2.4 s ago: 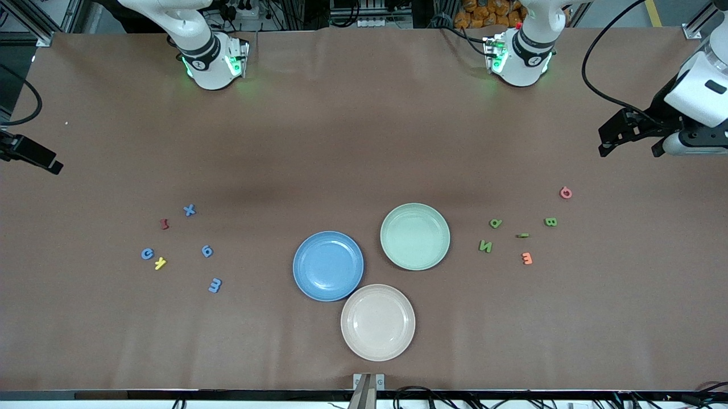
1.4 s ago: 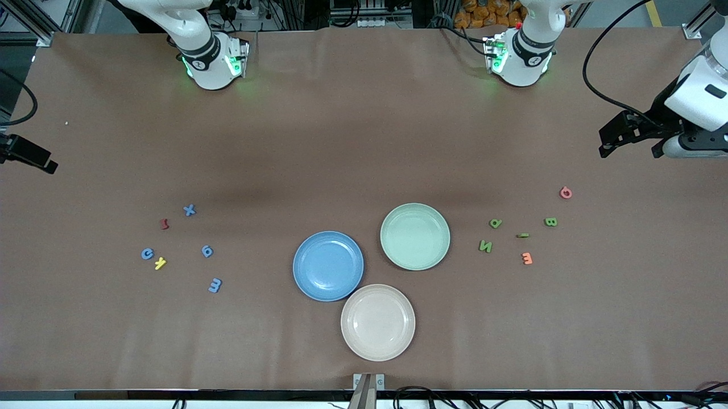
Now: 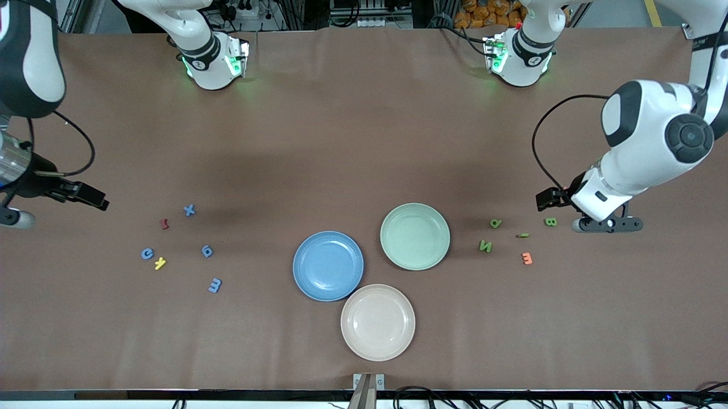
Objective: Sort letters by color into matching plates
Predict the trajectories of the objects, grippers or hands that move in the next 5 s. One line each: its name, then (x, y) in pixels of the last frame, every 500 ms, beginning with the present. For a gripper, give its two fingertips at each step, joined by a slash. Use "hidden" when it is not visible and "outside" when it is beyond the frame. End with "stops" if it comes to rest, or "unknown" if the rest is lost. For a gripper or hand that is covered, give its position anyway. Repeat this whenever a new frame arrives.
robot's left gripper: (541, 208)/(576, 208) (534, 228)/(563, 227) (521, 235)/(545, 232) (516, 238)/(538, 236) (516, 236)/(535, 235) (516, 235)/(533, 234) (516, 236)/(531, 235) (518, 237)/(527, 237) (516, 243)/(524, 242) (485, 240)/(494, 240) (440, 224)/(449, 225)
robot's right gripper: (67, 199)/(104, 206) (121, 209)/(154, 213) (152, 211)/(183, 198) (157, 212)/(185, 196) (165, 219)/(191, 202) (169, 223)/(194, 206) (169, 220)/(193, 203) (173, 219)/(197, 202) (184, 216)/(198, 206) stops

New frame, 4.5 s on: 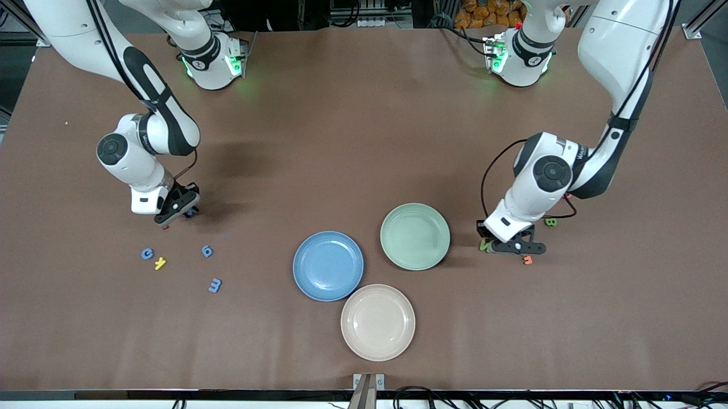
blue letter X: (190, 210) (190, 210) hidden hidden hidden hidden hidden hidden (317, 281) stops
robot's left gripper: (486, 240)/(495, 241) (442, 224)/(451, 226) (422, 215)/(431, 216) (417, 217)/(437, 220) (447, 217)/(478, 224) (479, 226)/(510, 235) (480, 233)/(510, 241) (482, 237)/(510, 245) (474, 239)/(499, 245) (479, 245)/(496, 248) (482, 248)/(493, 250)
robot's right gripper: (188, 215)/(195, 209) (187, 216)/(194, 211) (186, 220)/(194, 216) (192, 221)/(201, 218) (222, 224)/(231, 224) (264, 233)/(273, 235) (294, 251)/(302, 255) (310, 257)/(321, 264) (279, 256)/(307, 266) (220, 259)/(250, 253) (192, 253)/(220, 238)

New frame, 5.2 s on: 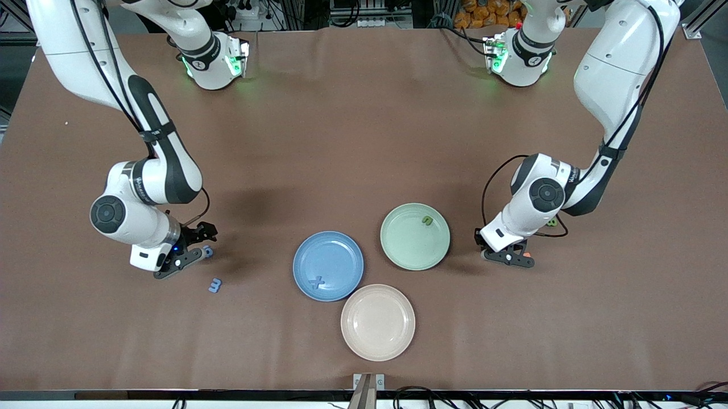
blue rounded letter: (207, 251) (207, 251) (207, 251) hidden hidden hidden hidden hidden hidden (311, 276) (311, 276)
robot's left gripper: (483, 249)/(493, 251) (483, 247)/(494, 249) (473, 241)/(484, 243) (447, 233)/(459, 234) (422, 222)/(433, 223) (409, 220)/(421, 220) (413, 228)/(443, 227) (436, 219)/(467, 218) (466, 200)/(497, 203) (480, 201)/(508, 211) (487, 203)/(512, 215)
robot's right gripper: (186, 254)/(213, 239) (190, 254)/(217, 239) (192, 256)/(219, 240) (198, 256)/(219, 243) (205, 253)/(213, 248) (203, 253)/(211, 250) (234, 254)/(243, 252) (276, 254)/(285, 254) (307, 255)/(316, 257) (285, 262)/(312, 266) (243, 270)/(271, 280)

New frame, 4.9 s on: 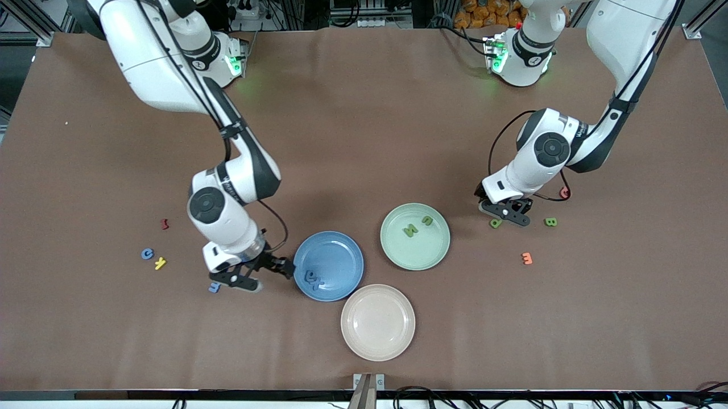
blue letter E: (215, 285) (215, 285) (215, 285) (215, 285) (215, 285) (215, 285) (217, 283) (245, 276) (294, 262) (318, 255) (326, 254)
robot's left gripper: (481, 202)/(507, 212) (496, 207)/(519, 220) (488, 211)/(508, 223) (487, 214)/(505, 225) (487, 217)/(502, 226) (491, 221)/(498, 225) (490, 230)/(498, 234) (452, 231)/(460, 235) (436, 242)/(444, 244) (427, 244)/(435, 246) (429, 249)/(442, 252)
robot's right gripper: (259, 269)/(288, 276) (207, 274)/(234, 286) (194, 274)/(220, 286) (201, 273)/(227, 285) (209, 280)/(223, 286) (211, 282)/(218, 285) (211, 279)/(219, 282) (239, 273)/(247, 276) (288, 258)/(296, 262) (313, 249)/(321, 254) (301, 250)/(326, 259)

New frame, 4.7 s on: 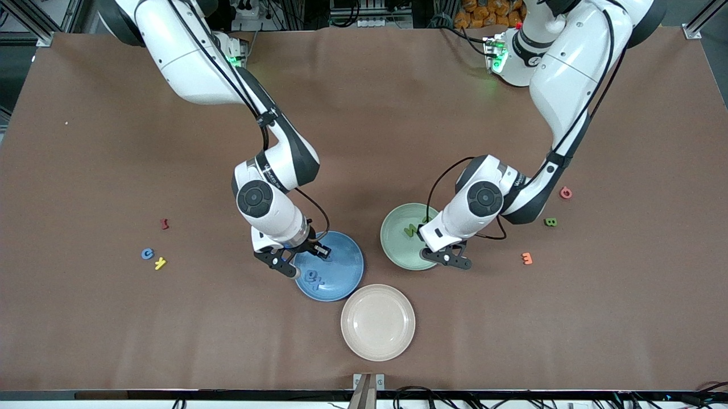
robot's left gripper: (428, 244)/(436, 246) (427, 252)/(448, 257) (450, 252)/(481, 259) (480, 241)/(511, 251) (502, 226)/(529, 238) (528, 222)/(546, 226) (551, 224)/(568, 224) (542, 220)/(557, 220) stops
robot's right gripper: (313, 249)/(325, 256) (287, 253)/(315, 260) (229, 263)/(259, 264) (178, 260)/(209, 255) (131, 261)/(161, 248) (120, 262)/(148, 245) (126, 260)/(154, 243) (131, 262)/(157, 246) (136, 262)/(156, 249) (142, 260)/(154, 253) (142, 260)/(152, 254)

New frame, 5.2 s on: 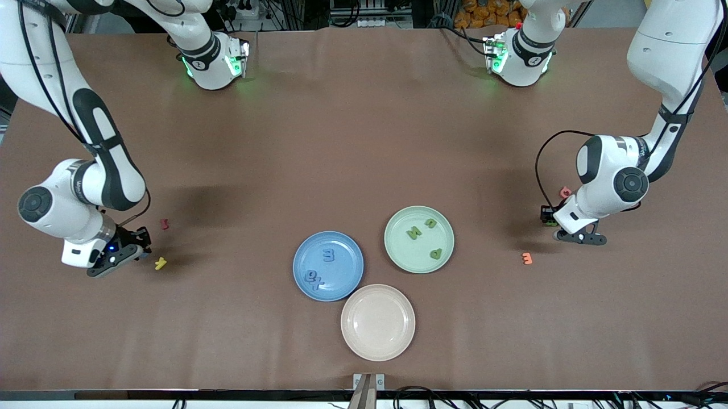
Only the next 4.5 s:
green letter B: (551, 222) hidden hidden hidden hidden hidden hidden (405, 255) stops
robot's left gripper: (545, 221)/(557, 222) (550, 224)/(561, 225) (520, 231)/(532, 232) (471, 228)/(483, 229) (445, 236)/(457, 237) (425, 247)/(436, 248) (406, 251)/(417, 252) (400, 254)/(416, 255) (401, 255)/(432, 256) (443, 224)/(481, 227)
robot's right gripper: (138, 257)/(148, 251) (174, 261)/(186, 258) (235, 254)/(246, 254) (277, 258)/(287, 261) (305, 274)/(315, 276) (312, 271)/(333, 275) (262, 282)/(292, 283) (185, 297)/(216, 296) (114, 277)/(149, 273) (67, 226)/(105, 221)

